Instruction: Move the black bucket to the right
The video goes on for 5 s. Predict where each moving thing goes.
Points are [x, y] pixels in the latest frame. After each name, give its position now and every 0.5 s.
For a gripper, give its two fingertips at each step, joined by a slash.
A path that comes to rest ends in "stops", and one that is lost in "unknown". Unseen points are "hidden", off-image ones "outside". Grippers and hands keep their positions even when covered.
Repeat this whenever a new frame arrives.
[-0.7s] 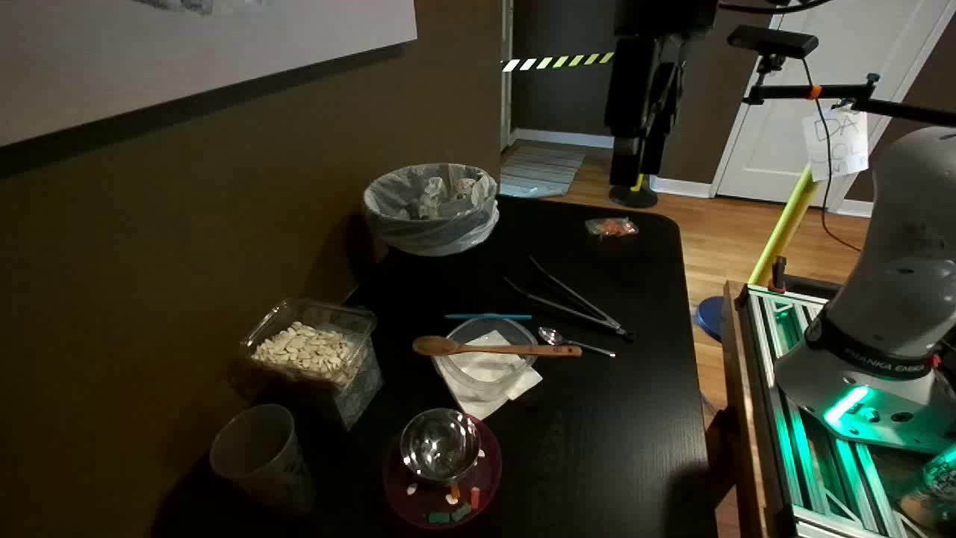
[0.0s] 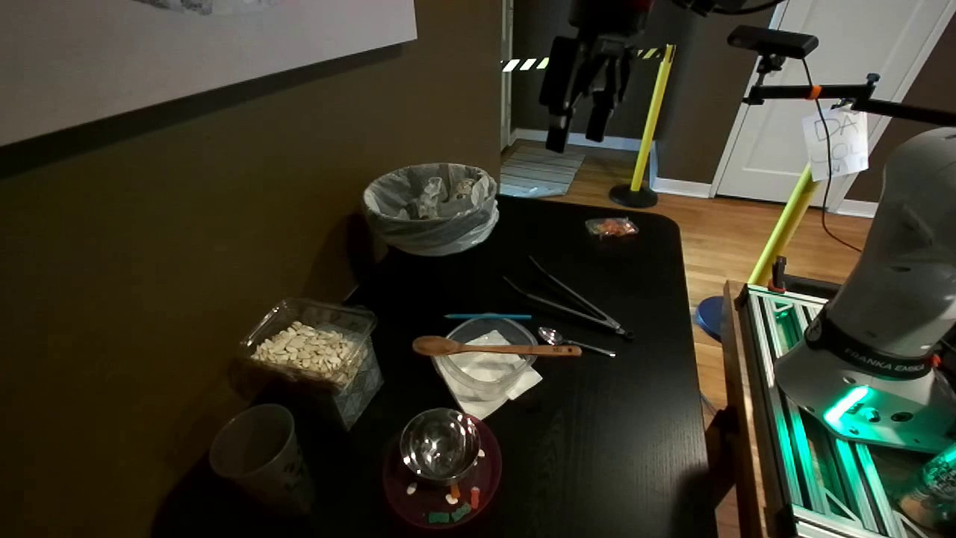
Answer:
black bucket with plastic liner: [433, 235] [433, 235] [433, 235] [433, 235] [433, 235] [433, 235] [433, 235] [433, 235] [430, 232] [425, 227] [436, 202]
gripper: [591, 139]/[556, 150] [547, 104]/[509, 110] [546, 102]/[508, 109] [539, 109]/[503, 117] [495, 153]/[470, 170] [482, 154]/[458, 171] [433, 182]/[422, 209] [410, 209]/[402, 236] [405, 221]/[399, 239] [399, 226]/[398, 229] [406, 198]/[405, 199]

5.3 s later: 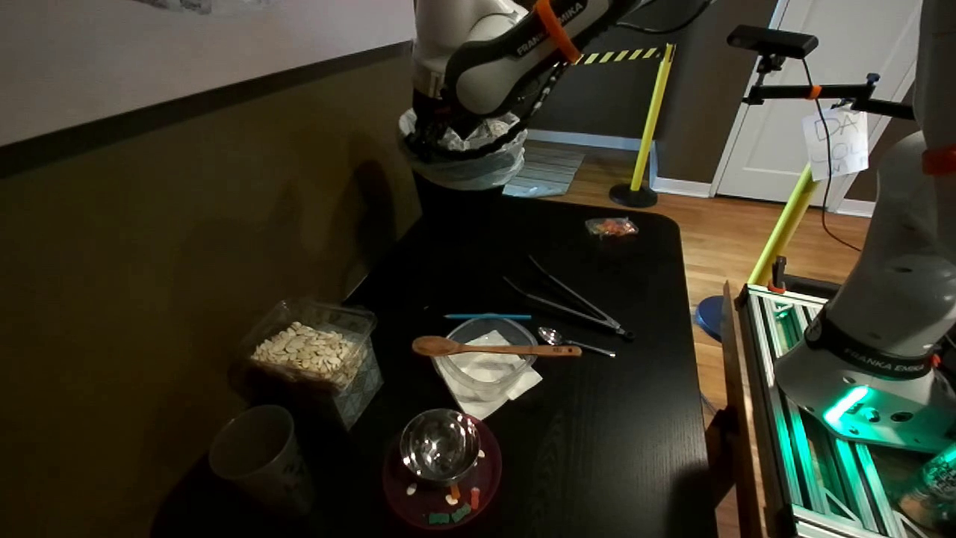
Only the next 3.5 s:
black bucket with plastic liner: [462, 170] [477, 166] [494, 165] [512, 165] [527, 164] stops
gripper: [426, 159]/[425, 160] [438, 152]/[437, 153] [474, 144]/[472, 145] [488, 146]/[486, 147] [487, 144]/[485, 145] [488, 150]/[487, 151] [494, 146]/[490, 150] [494, 122]/[477, 135]

